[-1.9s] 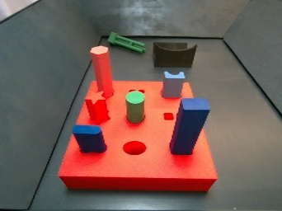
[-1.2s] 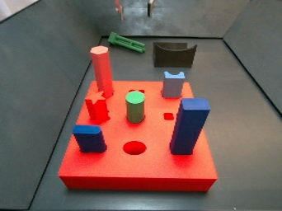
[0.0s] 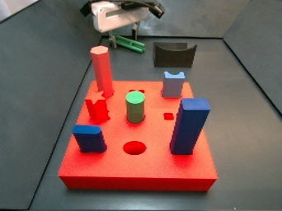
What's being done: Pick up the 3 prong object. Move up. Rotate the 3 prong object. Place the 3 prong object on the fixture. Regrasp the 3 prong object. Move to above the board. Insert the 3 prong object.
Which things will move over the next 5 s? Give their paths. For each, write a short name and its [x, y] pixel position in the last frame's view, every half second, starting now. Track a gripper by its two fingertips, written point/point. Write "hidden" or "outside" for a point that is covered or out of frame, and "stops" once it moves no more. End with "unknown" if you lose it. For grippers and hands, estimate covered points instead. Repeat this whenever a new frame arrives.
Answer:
green 3 prong object: [126, 43] [126, 43] [126, 44] [126, 44] [127, 37] [127, 29] [128, 22] [127, 20] [126, 21] stops
gripper: [134, 40]/[116, 47] [134, 44]/[117, 51] [129, 45]/[121, 48] [130, 46]/[122, 49] [132, 42]/[124, 45] [132, 32]/[123, 35] [132, 24]/[123, 27] [132, 25]/[121, 27] [132, 26]/[121, 26] stops

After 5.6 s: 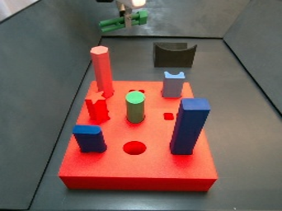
green 3 prong object: [124, 21] [124, 21] [124, 22] [125, 22] [126, 22] [127, 22] [126, 22] [125, 30] [126, 43] [127, 51] [127, 51]
gripper: [129, 28]/[124, 24] [127, 28]/[126, 24] [126, 28]/[128, 24] [124, 28]/[130, 24] [122, 27]/[131, 24] [122, 27]/[132, 25] [121, 26]/[133, 25] [121, 33]/[132, 32] [122, 47]/[132, 46] [116, 54]/[139, 53] [116, 42]/[140, 40]

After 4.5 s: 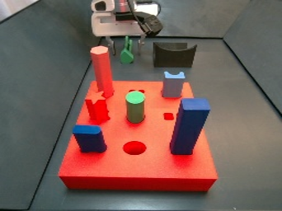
gripper: [116, 54]/[139, 53] [116, 42]/[140, 40] [115, 26]/[140, 24] [115, 29]/[138, 24] [117, 30]/[136, 23] [120, 31]/[132, 22] [124, 31]/[128, 22] [129, 31]/[124, 22] [133, 30]/[121, 23] [136, 29]/[117, 24] [139, 27]/[115, 26]

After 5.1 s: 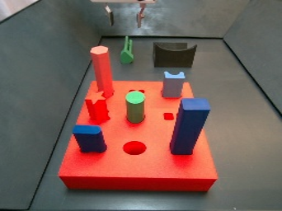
green 3 prong object: [127, 51] [127, 51] [127, 51] [127, 51] [126, 50] [125, 37] [124, 22] [123, 7] [127, 7] [142, 24] [159, 28]
gripper: [139, 27]/[115, 26] [139, 26]/[114, 27] [138, 38]/[114, 39] [138, 51]/[115, 51] [133, 52]/[122, 52] [132, 40]/[122, 40] [133, 25]/[121, 26] [132, 7]/[120, 7] [135, 13]/[122, 13] [149, 28]/[137, 28] [164, 38]/[151, 38]

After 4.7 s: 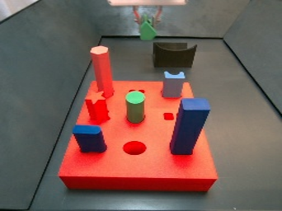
green 3 prong object: [148, 29] [166, 27] [176, 11] [179, 0] [178, 9] [178, 27] [177, 41] [177, 45] stops
gripper: [155, 32]/[142, 33] [169, 39]/[157, 40] [186, 14]/[172, 15] [187, 6]/[173, 6] [185, 13]/[172, 13] [183, 38]/[171, 37] [183, 49]/[171, 48] [190, 49]/[164, 48] [195, 32]/[167, 32] [201, 10]/[170, 9] outside

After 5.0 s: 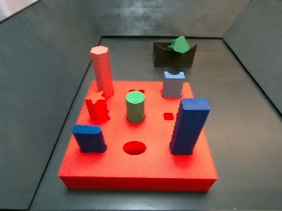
gripper: outside outside outside outside outside outside outside [195, 20]/[165, 20] [192, 39]/[164, 40] [190, 52]/[163, 53] [189, 42]/[177, 42]

